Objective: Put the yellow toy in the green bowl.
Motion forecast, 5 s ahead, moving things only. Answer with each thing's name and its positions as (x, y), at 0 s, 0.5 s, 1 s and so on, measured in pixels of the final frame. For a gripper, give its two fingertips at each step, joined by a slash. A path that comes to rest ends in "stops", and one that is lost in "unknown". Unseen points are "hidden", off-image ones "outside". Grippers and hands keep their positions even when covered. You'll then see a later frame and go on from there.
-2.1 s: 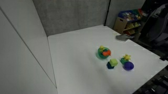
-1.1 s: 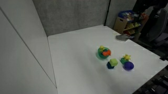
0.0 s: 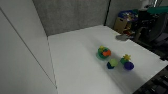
yellow spiky toy: (127, 57) (127, 57) (127, 57) (127, 57) (127, 57) (127, 57) (127, 58) (127, 57) (126, 56) (124, 55) (121, 53)
gripper: (147, 35)/(135, 37) (146, 42)/(135, 43) (146, 43)/(135, 43) (143, 45)/(132, 45) (140, 52)/(130, 53) (137, 55)/(128, 56) (135, 56)/(126, 57) (133, 57)/(127, 57) (131, 56)/(129, 57) (130, 55)/(129, 55) (130, 52)/(126, 52)

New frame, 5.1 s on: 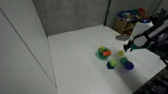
yellow spiky toy: (121, 53) (121, 53) (121, 53) (121, 53) (121, 53) (121, 51) (119, 46) (113, 45) (108, 46) (107, 47) (107, 48)
gripper: (131, 51)/(126, 52) (131, 47)/(122, 48) (130, 50)/(122, 50) (127, 52)/(119, 53) (125, 53)/(118, 54) (124, 51)/(121, 52) (122, 46)/(119, 47) (115, 44)/(112, 45) (111, 46)/(107, 47) (112, 46)/(104, 47) (112, 44)/(104, 46)

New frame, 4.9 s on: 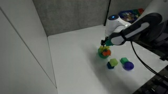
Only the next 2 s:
gripper: (112, 45)/(104, 46) (118, 42)/(109, 43) (129, 41)/(120, 41) (145, 37)/(134, 38) (151, 32)/(141, 34)

